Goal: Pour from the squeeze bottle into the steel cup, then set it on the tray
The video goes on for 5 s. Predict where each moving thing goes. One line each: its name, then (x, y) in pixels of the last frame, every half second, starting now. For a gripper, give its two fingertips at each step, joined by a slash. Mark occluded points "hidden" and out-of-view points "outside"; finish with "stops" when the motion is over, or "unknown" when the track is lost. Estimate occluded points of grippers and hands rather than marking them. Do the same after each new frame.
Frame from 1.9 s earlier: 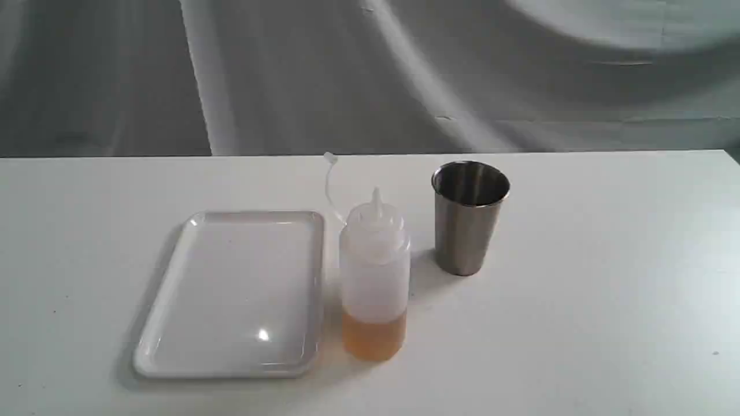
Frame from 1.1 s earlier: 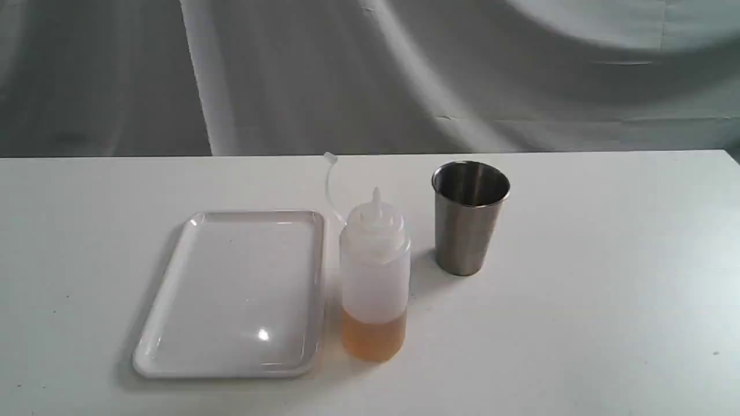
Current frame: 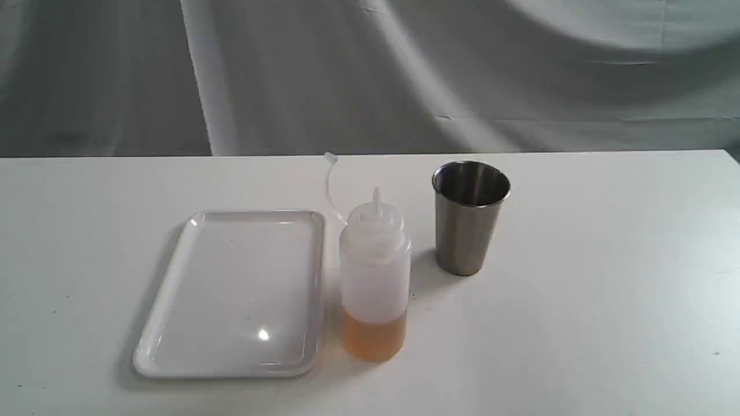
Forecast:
robot's right gripper: outside (660, 4)/(660, 4) (522, 166)/(522, 166) (473, 275)/(473, 275) (433, 317)/(433, 317) (413, 333)/(454, 301) (394, 336)/(459, 285) (395, 333)/(460, 280) (386, 315)/(451, 264) (364, 312)/(426, 266) (338, 306)/(396, 262)

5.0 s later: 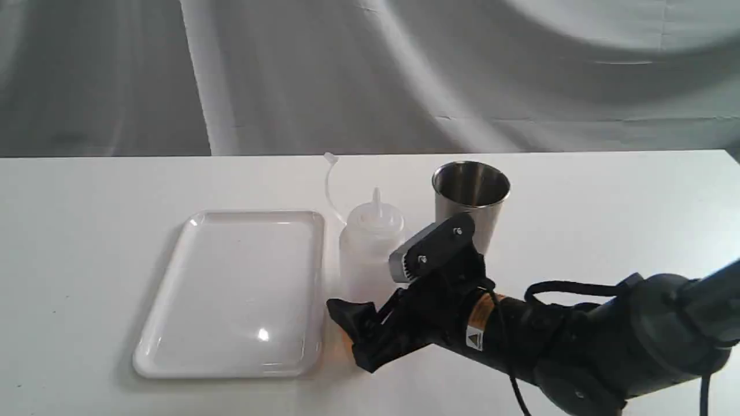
translucent squeeze bottle with amber liquid: (375, 281) (371, 280) (368, 266) (383, 203) (464, 136) (567, 121) (609, 142) (621, 160) (617, 153) (607, 141) (608, 139)
robot's right gripper: (338, 306)/(396, 262) (329, 306)/(385, 264) (328, 297)/(375, 266) (338, 233)/(391, 199) (406, 149)/(467, 117) (531, 150)/(596, 119) (556, 150)/(614, 110) (584, 193)/(628, 143) (593, 184)/(631, 131) (591, 172)/(615, 114) (595, 172)/(616, 114)

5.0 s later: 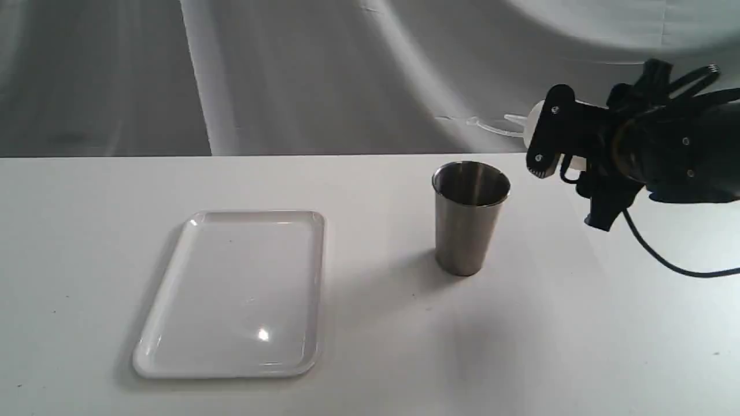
translucent squeeze bottle with amber liquid: (608, 139) (608, 141) (608, 140) (609, 140) (605, 122) (604, 130) (603, 137) (601, 106) (600, 104) stops
robot's right gripper: (595, 172)/(616, 114) (598, 174)/(615, 116) (598, 171)/(613, 113) (601, 170)/(612, 111) (602, 150)/(611, 90) (600, 164)/(598, 105) (604, 162)/(595, 104) (600, 130)/(592, 71) (603, 127)/(587, 70) (606, 126)/(585, 71) (604, 125)/(578, 72)

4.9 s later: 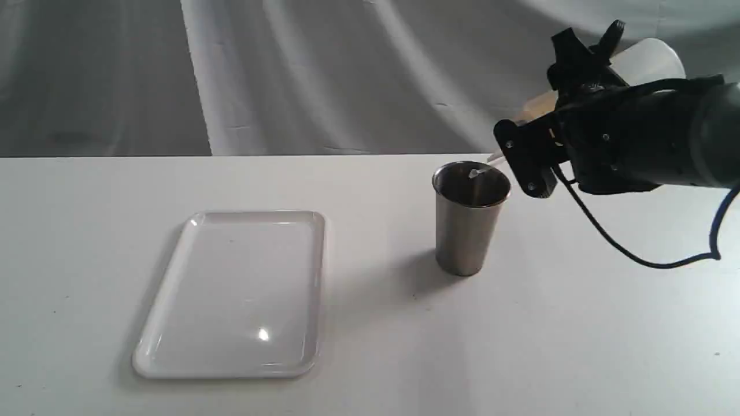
translucent squeeze bottle with amber liquid: (597, 102) (595, 102) (595, 102) (594, 119) (592, 137) (599, 146) (618, 141) (610, 124) (503, 58) (412, 42) (331, 110)
robot's right gripper: (605, 126)/(579, 72) (605, 125)/(577, 72) (605, 125)/(577, 72) (598, 127)/(588, 68) (587, 149)/(608, 91) (573, 159)/(626, 121) (581, 150)/(651, 145) (596, 120)/(670, 120) (449, 58)/(519, 38) (369, 48)/(433, 17) (272, 118)/(325, 83)

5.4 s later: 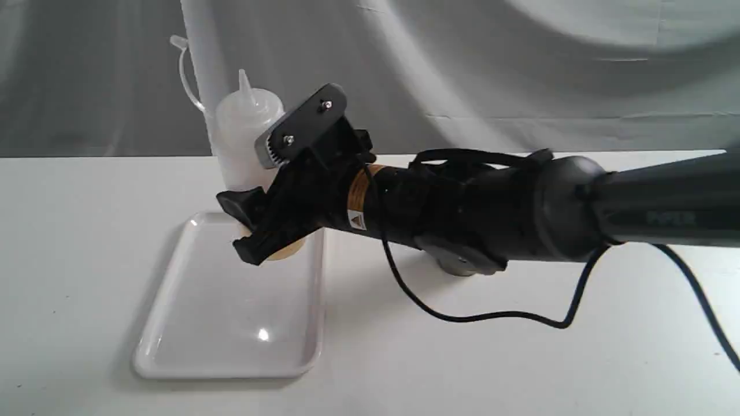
translucent squeeze bottle with amber liquid: (259, 171) (222, 186) (224, 208) (227, 230) (230, 234) (233, 236) stops
robot's right gripper: (228, 196)/(275, 155) (190, 211)/(238, 172) (192, 229)/(238, 193) (196, 246)/(242, 212) (200, 256)/(246, 222) (198, 258)/(249, 220) (175, 221)/(249, 171) (128, 30)/outside (277, 25)/(289, 16) (453, 33)/(453, 33) (558, 128)/(558, 128)

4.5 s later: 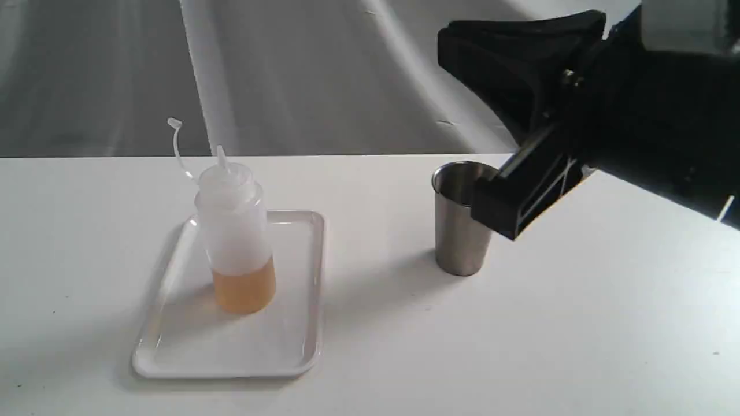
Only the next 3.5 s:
robot's right gripper: (448, 38)/(448, 38) (544, 124)/(544, 124) outside outside outside outside stops

